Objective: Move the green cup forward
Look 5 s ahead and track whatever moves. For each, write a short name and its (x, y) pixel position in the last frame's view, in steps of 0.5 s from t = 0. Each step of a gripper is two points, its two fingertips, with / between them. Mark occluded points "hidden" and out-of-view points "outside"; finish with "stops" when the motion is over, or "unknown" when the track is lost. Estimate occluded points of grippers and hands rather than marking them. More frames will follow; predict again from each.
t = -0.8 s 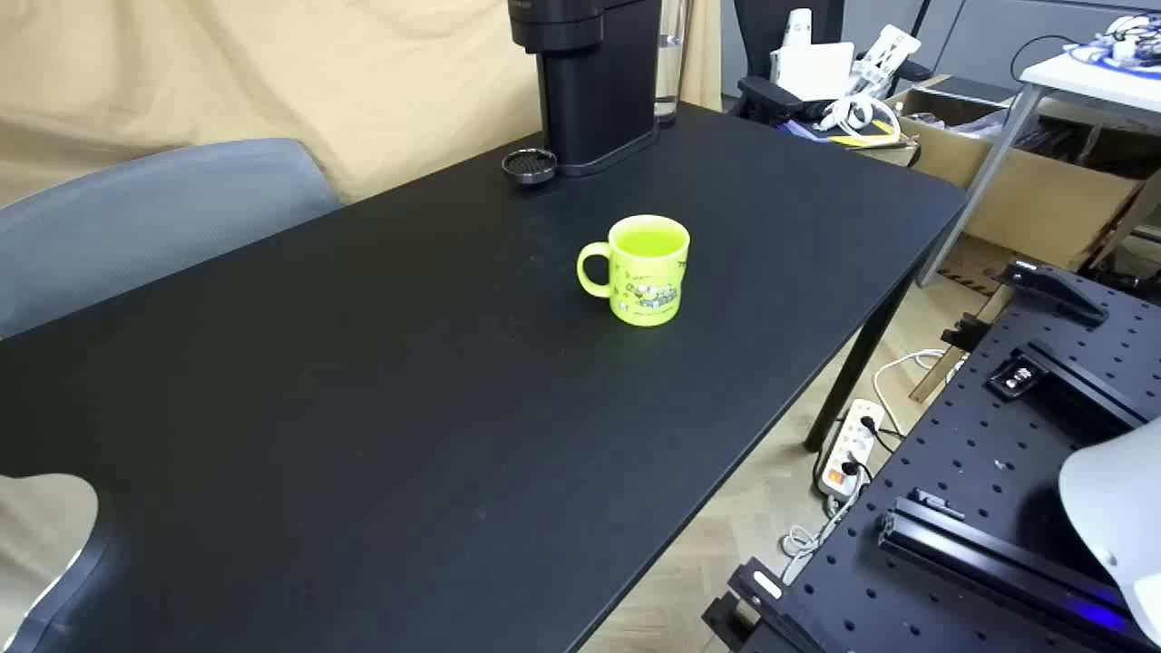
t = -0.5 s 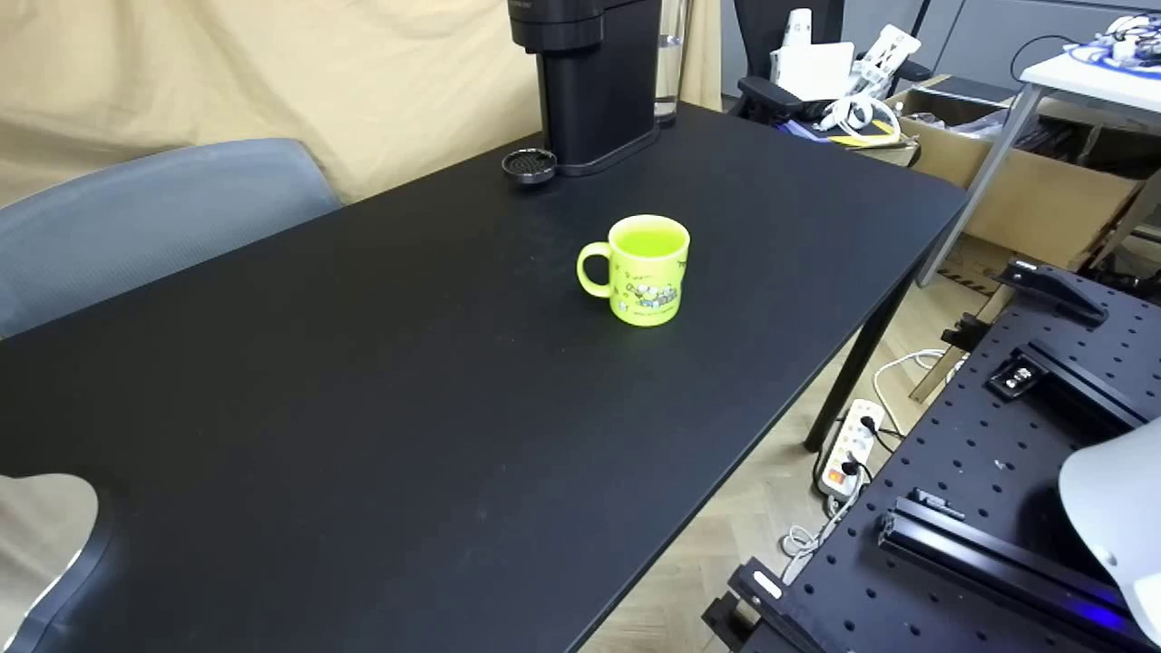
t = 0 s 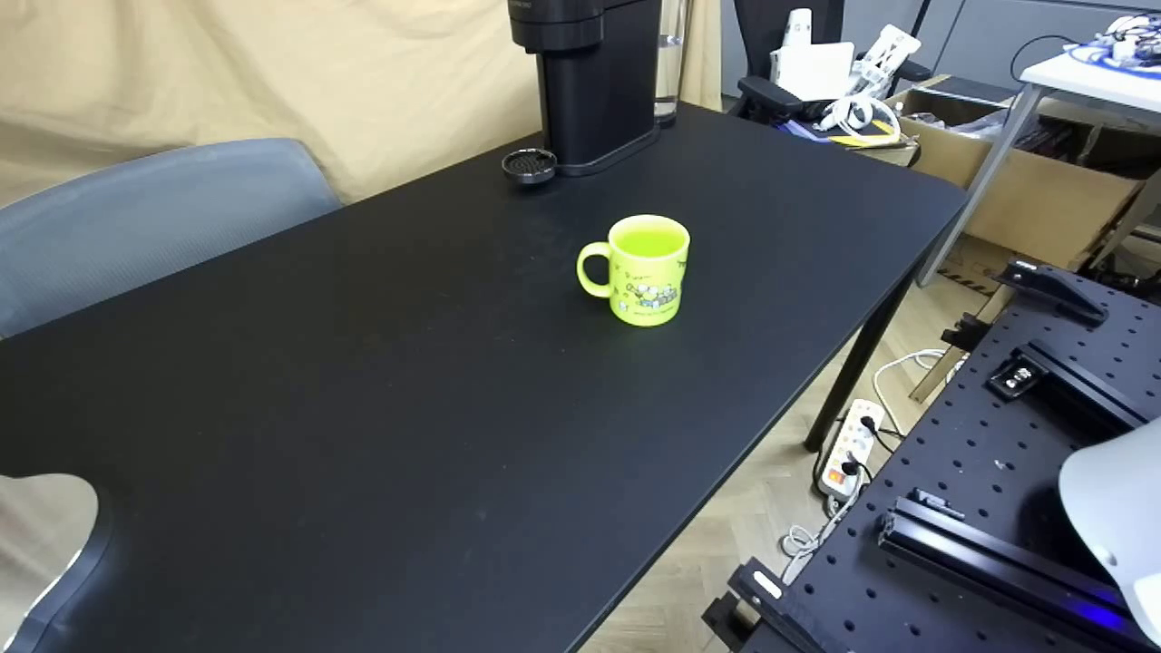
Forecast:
green cup: (637, 270) (637, 270) (637, 270) (637, 270) (637, 270) (637, 270) (637, 270) (637, 270) (634, 268) (630, 239) (629, 193)
robot gripper: outside outside outside (597, 192)/(686, 161) (597, 211)/(683, 180) (597, 234)/(680, 202) (597, 262)/(669, 231) (599, 279)/(641, 259) (601, 278)/(620, 268) (603, 246)/(616, 239) (605, 190)/(617, 185)

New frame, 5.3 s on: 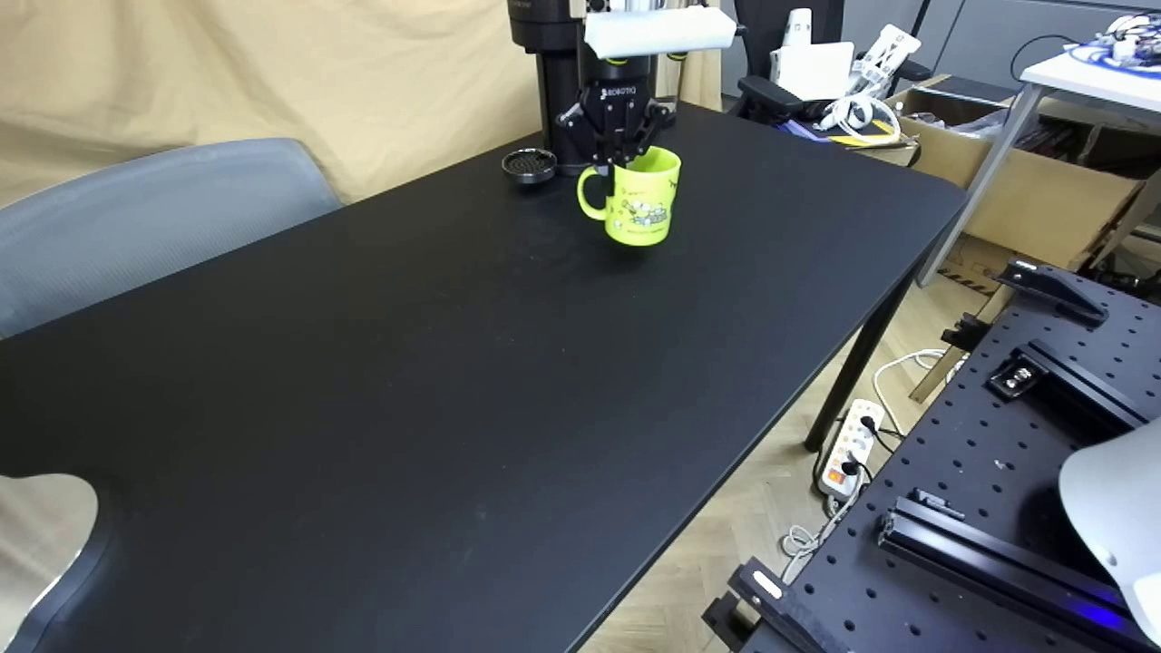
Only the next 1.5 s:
robot gripper: (610, 190)/(620, 185) (603, 200)/(623, 193) (591, 202)/(634, 191) (584, 201)/(642, 187)

